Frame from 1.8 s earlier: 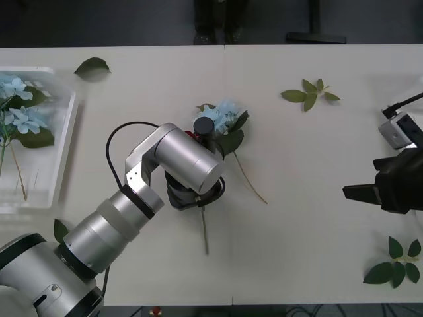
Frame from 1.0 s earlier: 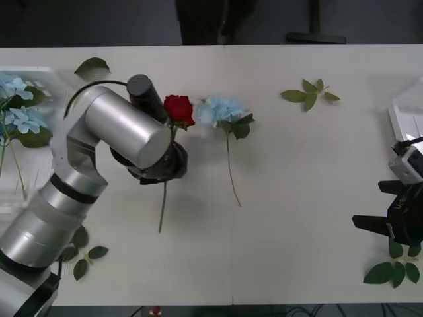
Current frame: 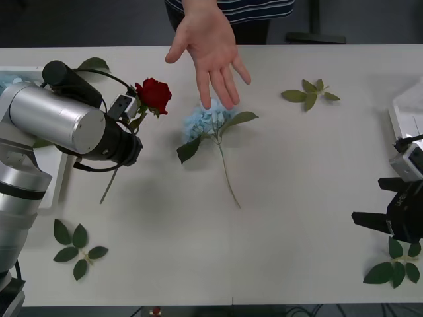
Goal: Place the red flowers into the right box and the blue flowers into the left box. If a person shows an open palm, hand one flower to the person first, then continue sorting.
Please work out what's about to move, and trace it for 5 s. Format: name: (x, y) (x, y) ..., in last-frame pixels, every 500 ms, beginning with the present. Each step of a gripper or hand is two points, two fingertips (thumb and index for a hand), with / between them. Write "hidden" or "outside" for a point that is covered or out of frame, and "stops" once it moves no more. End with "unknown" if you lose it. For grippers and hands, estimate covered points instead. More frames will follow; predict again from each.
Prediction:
red rose: (139, 129) (139, 129) (139, 129) (141, 130) (143, 132) (161, 132) (236, 120) (268, 100) (281, 96) (291, 92) (291, 91)
left gripper: (127, 143)/(130, 146) (127, 143)/(130, 146) (127, 143)/(130, 146) (129, 145)/(133, 147) (126, 154)/(129, 158) (144, 166)/(146, 171) (217, 162)/(219, 167) (262, 153)/(265, 157) (283, 149)/(286, 152) (300, 146)/(303, 149) (300, 146)/(303, 149)
right gripper: (352, 217)/(379, 183) (352, 216)/(379, 182) (352, 216)/(379, 182) (352, 216)/(379, 182) (352, 216)/(379, 182) (352, 216)/(379, 182) (352, 216)/(379, 182) (337, 194)/(362, 170) (301, 194)/(325, 176) (269, 193)/(289, 183) (270, 186)/(276, 182)
human hand: (169, 61)/(207, 107) (167, 60)/(205, 106) (169, 61)/(207, 107) (168, 60)/(206, 105) (177, 60)/(216, 104) (185, 59)/(223, 100) (171, 59)/(209, 98) (168, 59)/(204, 97) (167, 61)/(204, 99) stops

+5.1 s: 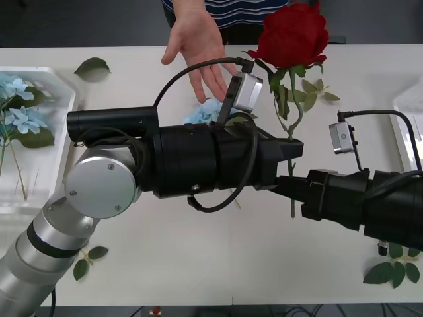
red rose: (291, 91) (300, 91) (338, 80) hidden hidden hidden hidden hidden hidden hidden hidden
left gripper: (300, 146)/(303, 149) (298, 144)/(306, 150) (287, 139)/(324, 159) (290, 141)/(331, 163) (286, 160)/(301, 169) (287, 167)/(291, 171) (289, 168)/(293, 172) (289, 168)/(293, 172) (289, 167)/(293, 171) (283, 151)/(288, 155) (259, 142)/(264, 145)
right gripper: (270, 186)/(274, 182) (271, 185)/(275, 181) (310, 165)/(313, 162) outside outside outside (366, 15)/(369, 11) stops
human hand: (165, 63)/(202, 102) (169, 62)/(205, 101) (192, 60)/(212, 99) (216, 58)/(228, 90) (271, 26)/(286, 27) outside outside outside outside outside outside

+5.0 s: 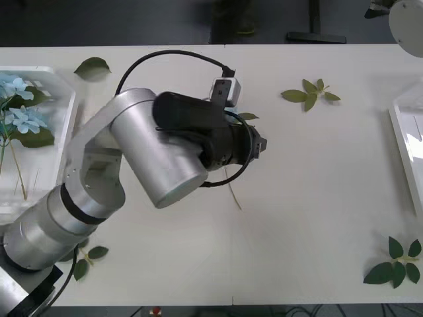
blue hydrangea: (217, 140) (217, 140) (217, 140) (217, 140) (217, 140) (217, 140) (217, 140) (215, 141) (210, 143) (204, 144) (203, 144)
left gripper: (262, 141)/(266, 145) (223, 145)/(230, 148) (197, 166)/(226, 160) (197, 164)/(229, 158) (201, 163)/(231, 159) (205, 166)/(233, 163) (208, 170)/(231, 167) (211, 172)/(226, 171) (211, 172)/(217, 172) (209, 172)/(213, 172) (208, 172)/(213, 172)
right gripper: (365, 16)/(369, 11) (400, 11)/(406, 2) (364, 31)/(370, 0) (368, 138)/(371, 94) (331, 185)/(336, 139) (325, 185)/(330, 139) stops

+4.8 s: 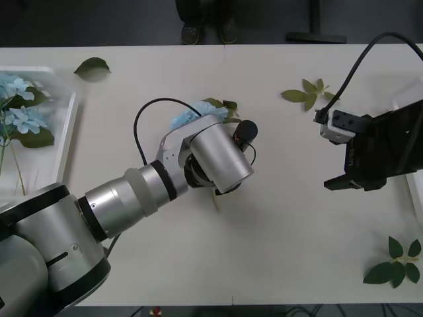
blue hydrangea: (204, 144) (202, 144) (191, 137) (126, 107) (37, 90) (16, 106) (3, 116) (4, 117) (19, 118) (33, 119) (33, 119)
left gripper: (209, 172)/(213, 172) (208, 172)/(212, 172) (195, 165)/(199, 165) (123, 137)/(128, 137) (34, 129)/(39, 129) outside outside outside outside (1, 151)/(26, 160) (31, 133)/(55, 151)

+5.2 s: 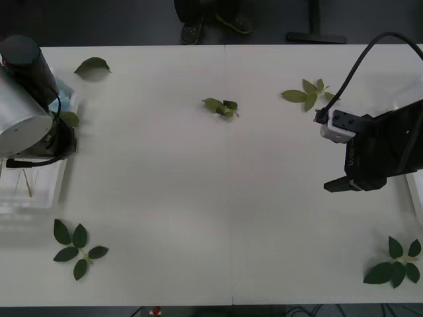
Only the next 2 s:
left gripper: (52, 122)/(74, 145) (94, 83)/(111, 120) (105, 82)/(116, 124) (115, 82)/(121, 128) (121, 81)/(124, 131)

